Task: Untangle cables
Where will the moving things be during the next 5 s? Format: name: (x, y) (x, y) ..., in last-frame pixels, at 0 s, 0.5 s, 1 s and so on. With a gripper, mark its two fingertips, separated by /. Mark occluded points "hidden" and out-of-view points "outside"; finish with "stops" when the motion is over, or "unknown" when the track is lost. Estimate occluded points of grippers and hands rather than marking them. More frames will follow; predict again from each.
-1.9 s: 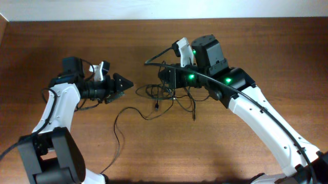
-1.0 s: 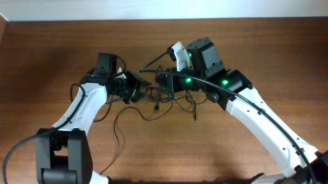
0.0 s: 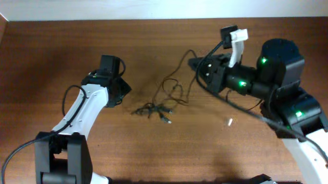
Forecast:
thin black cable: (174, 87) (191, 105) (192, 106) (192, 105) (193, 98) (193, 91) (202, 89) (216, 91) (230, 93) (266, 91) (288, 89)
long black cable: (156, 106) (165, 115) (166, 114) (166, 113) (165, 106) (164, 99) (168, 92) (175, 86) (182, 80) (181, 78) (180, 78)
thick black USB cable: (154, 111) (162, 119) (163, 119) (162, 117) (158, 111) (154, 104) (158, 100) (167, 98) (175, 96) stops
robot's left gripper: (114, 99)/(124, 89) (123, 93)/(141, 86) (139, 109)/(149, 110) (140, 113)/(145, 114) (137, 114)/(150, 115) (139, 97)/(139, 97) (134, 94)/(134, 94) (134, 94)/(134, 94) (135, 99)/(146, 97) stops
robot's right gripper: (191, 63)/(191, 62) (208, 95)/(208, 95) (209, 96)/(209, 96) (209, 96)/(209, 96) (209, 96)/(209, 96) (199, 88)/(199, 88) (210, 16)/(210, 16) outside (249, 60)/(249, 60) outside outside

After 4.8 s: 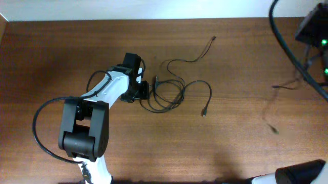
thin black cable: (288, 89) hidden hidden (300, 112) (297, 114) (297, 114) (296, 113) (296, 116) (286, 91) stops
robot's left gripper: (135, 98)/(147, 96) (135, 98)/(147, 96) (137, 98)/(151, 97) (137, 98)/(151, 96) (137, 98)/(151, 96) (137, 97)/(151, 96) (135, 96)/(152, 95) (135, 97)/(152, 95) (135, 96)/(152, 95) (134, 96)/(154, 94) (139, 92)/(139, 92)
robot's right gripper: (324, 4)/(324, 4) outside outside (292, 86)/(307, 107) (318, 107)/outside (317, 99)/(317, 99) (319, 104)/outside (304, 130)/(317, 152) (287, 81)/(287, 81) (291, 92)/(304, 106) (239, 76)/(262, 85)

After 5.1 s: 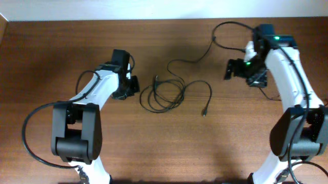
long black cable: (180, 78) (180, 78) (180, 78) (180, 78) (180, 78) (160, 83) (139, 88) (143, 90) (151, 90) (156, 88) (157, 89)
thick black USB cable: (174, 96) (174, 96) (174, 96) (174, 96) (174, 96) (146, 90) (117, 85) (129, 88) (145, 92) (151, 99) (153, 103)
robot's left gripper: (132, 92)/(132, 92) (119, 95)/(119, 95) (124, 92)/(129, 89) (144, 95)/(157, 93) (155, 96)/(163, 95) (160, 99)/(160, 99) (105, 69)/(105, 69) (126, 78)/(126, 78) (143, 74)/(143, 74) (145, 75)/(145, 75) (145, 77)/(145, 77)
robot's right gripper: (224, 79)/(247, 85) (168, 93)/(191, 88) (175, 93)/(179, 93) (182, 90)/(203, 94) (199, 94)/(210, 97) (201, 95)/(209, 97) (202, 95)/(208, 97) (172, 92)/(182, 99) (162, 82)/(166, 90) (159, 88)/(161, 92) (155, 101)/(160, 105)

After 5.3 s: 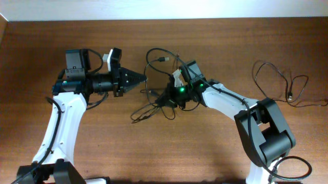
long black cable: (157, 91) (152, 90) (148, 90) (158, 88) (167, 94) (168, 93) (168, 93) (168, 92) (167, 90) (165, 86) (163, 82)
thick black USB cable: (153, 105) (154, 106) (155, 107) (155, 105) (154, 108) (154, 108) (153, 108) (153, 107) (150, 104) (143, 97) (136, 89)
robot's left gripper: (147, 78)/(147, 78) (123, 80)/(123, 80) (74, 91)/(74, 91) (77, 91)/(77, 91) (116, 93)/(122, 89) (121, 100)/(131, 95) (118, 105)/(127, 101) (120, 105)/(125, 103) (119, 105)/(126, 102) (116, 105)/(116, 105) (109, 84)/(109, 84)
robot's right gripper: (156, 102)/(157, 102) (189, 103)/(189, 103) (193, 103)/(194, 103) (201, 90)/(210, 94) (179, 94)/(188, 96) (164, 101)/(176, 105) (157, 107)/(169, 112) (157, 109)/(173, 116) (161, 101)/(164, 103) (163, 99)/(163, 99) (178, 91)/(179, 91)

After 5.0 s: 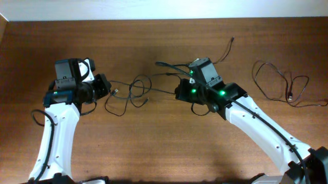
long black cable: (163, 82) (165, 89) (165, 91) (166, 91) (166, 91) (166, 91) (166, 91) (181, 86) (188, 86) (188, 87) (186, 82)
thick black USB cable: (136, 89) (149, 99) (152, 101) (152, 101) (152, 101) (152, 101) (152, 100) (158, 90) (165, 92) (166, 93) (160, 85)
robot's left gripper: (109, 84)/(109, 84) (114, 105)/(127, 99) (117, 99)/(131, 95) (130, 103)/(133, 102) (129, 109)/(134, 107) (130, 110)/(136, 107) (132, 107)/(132, 107) (147, 88)/(147, 88) (155, 94)/(155, 94) (161, 95)/(161, 95) (146, 92)/(146, 92)
robot's right gripper: (178, 91)/(179, 91) (187, 93)/(199, 97) (183, 102)/(195, 106) (183, 104)/(195, 108) (183, 104)/(195, 108) (183, 104)/(195, 108) (184, 104)/(195, 107) (174, 94)/(182, 98) (173, 82)/(178, 90) (167, 82)/(172, 90) (174, 74)/(174, 74)

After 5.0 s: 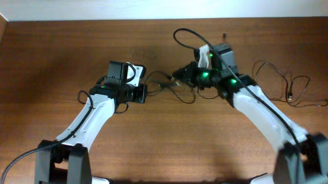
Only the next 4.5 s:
long black cable: (186, 82) (184, 78) (184, 81) (184, 83) (192, 82) (193, 83) (185, 82) (168, 77) (170, 83) (173, 84)
thick black USB cable: (160, 85) (163, 83) (161, 85) (160, 87) (169, 89) (172, 88) (163, 88) (142, 82) (143, 91) (147, 95)
robot's left gripper: (146, 92)/(146, 92) (143, 91)/(143, 91) (142, 91)/(142, 91) (142, 92)/(142, 92) (153, 93)/(153, 93) (151, 93)/(151, 93) (151, 93)/(151, 93) (137, 82)/(137, 82) (131, 96)/(131, 96) (144, 112)/(144, 112)
robot's right gripper: (174, 74)/(174, 74) (184, 66)/(184, 66) (174, 71)/(175, 72) (169, 73)/(181, 82) (163, 76)/(163, 77) (173, 69)/(173, 69) (183, 95)/(192, 102) (197, 113)/(217, 119) (186, 117)/(201, 119) (182, 115)/(192, 120)

